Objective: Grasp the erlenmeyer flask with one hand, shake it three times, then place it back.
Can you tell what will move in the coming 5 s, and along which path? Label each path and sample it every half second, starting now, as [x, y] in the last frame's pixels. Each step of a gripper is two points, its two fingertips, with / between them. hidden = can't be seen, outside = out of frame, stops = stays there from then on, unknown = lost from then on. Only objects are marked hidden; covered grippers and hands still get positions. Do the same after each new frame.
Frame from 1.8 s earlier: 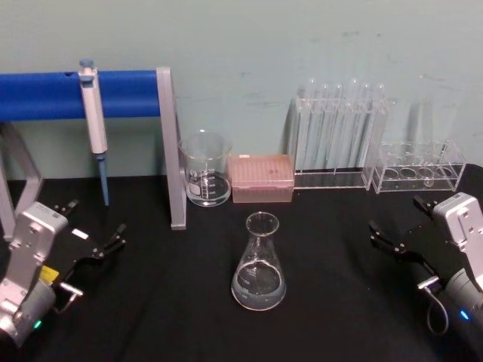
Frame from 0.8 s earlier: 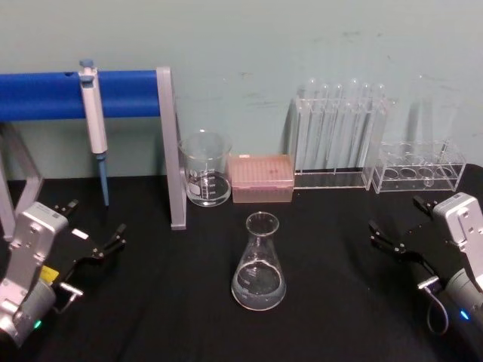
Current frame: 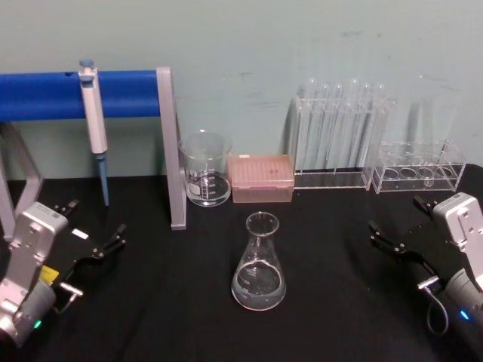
robot's right gripper: [374, 223]/[416, 199] [359, 229]/[400, 203] [320, 239]/[358, 211] [303, 252]/[339, 222] [292, 266]/[330, 238] [274, 264]/[310, 235] [258, 253]/[292, 222] [242, 247]/[274, 215] [235, 246]/[267, 214] stops

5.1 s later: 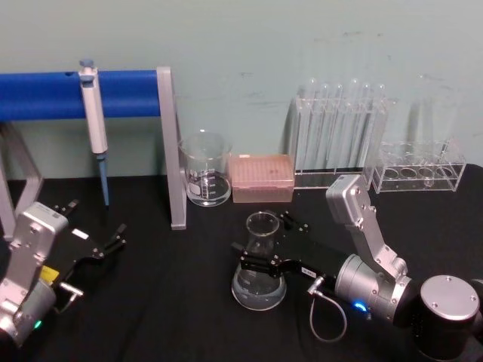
glass erlenmeyer flask: [259, 265] [259, 265] [260, 265] [260, 258] [263, 240] [266, 216] [267, 203] [271, 199] [268, 201] [246, 210] [249, 208]
robot's right gripper: [235, 246]/[267, 214] [238, 242]/[263, 217] [244, 236]/[258, 222] [243, 236]/[258, 221] [249, 210]/[265, 196] [252, 187]/[268, 174] [250, 170]/[266, 156] [255, 167]/[272, 154] [253, 169]/[270, 156] [231, 178]/[247, 163] [201, 189]/[217, 173]

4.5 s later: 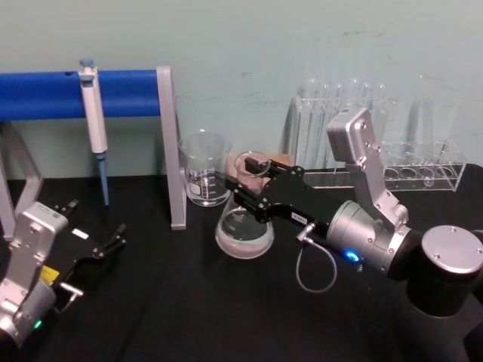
glass erlenmeyer flask: [246, 210] [249, 208] [252, 207] [254, 206] [282, 201] [309, 196] [316, 194] [317, 193] [297, 196] [267, 201] [236, 211]
robot's right gripper: [231, 178]/[247, 163] [201, 189]/[217, 173] [197, 193]/[213, 177] [236, 175]/[254, 161] [275, 165]/[294, 153] [299, 162]/[318, 150] [312, 160]/[332, 150] [309, 159]/[329, 148] [287, 163]/[306, 151] [251, 168]/[269, 155] [215, 182]/[232, 167]

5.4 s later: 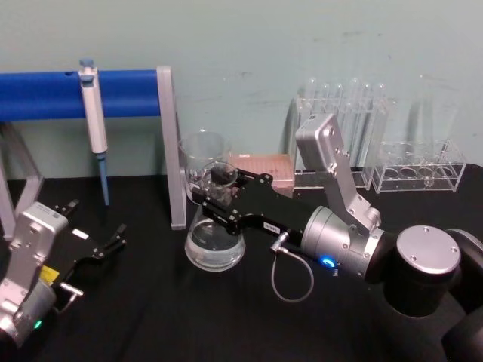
glass erlenmeyer flask: [216, 221] [236, 214] [257, 206] [277, 199] [299, 198] [320, 196] [316, 196] [295, 198] [274, 199] [269, 204] [267, 211]
robot's right gripper: [197, 190]/[213, 174] [192, 193]/[207, 176] [221, 178]/[238, 163] [261, 167]/[279, 154] [296, 163]/[315, 152] [316, 161]/[336, 151] [316, 161]/[336, 151] [292, 160]/[311, 150] [260, 167]/[278, 155] [252, 173]/[270, 160] [253, 177]/[271, 165]

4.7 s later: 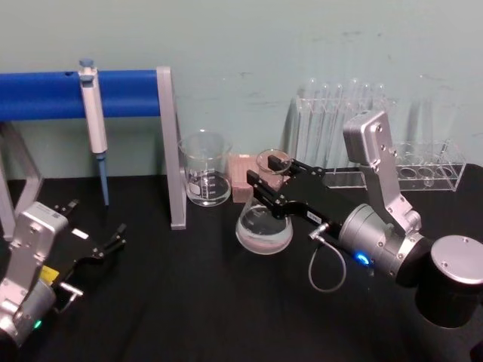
glass erlenmeyer flask: [266, 206] [267, 214] [269, 223] [269, 231] [270, 238] [270, 245] [270, 251] stops
robot's right gripper: [252, 173]/[270, 161] [253, 181]/[271, 169] [255, 192]/[272, 181] [256, 201]/[273, 189] [255, 209]/[272, 197] [255, 214]/[271, 202] [256, 220]/[272, 208] stops

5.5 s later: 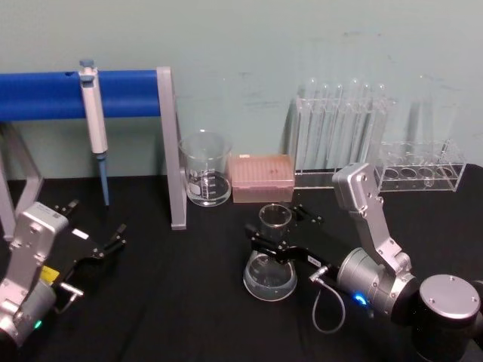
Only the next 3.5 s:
robot's right gripper: [250, 228]/[281, 206] [248, 230]/[284, 205] [255, 238]/[291, 213] [285, 237]/[322, 212] [315, 214]/[357, 196] [320, 220]/[362, 204] [314, 226]/[356, 209] [314, 226]/[356, 210]

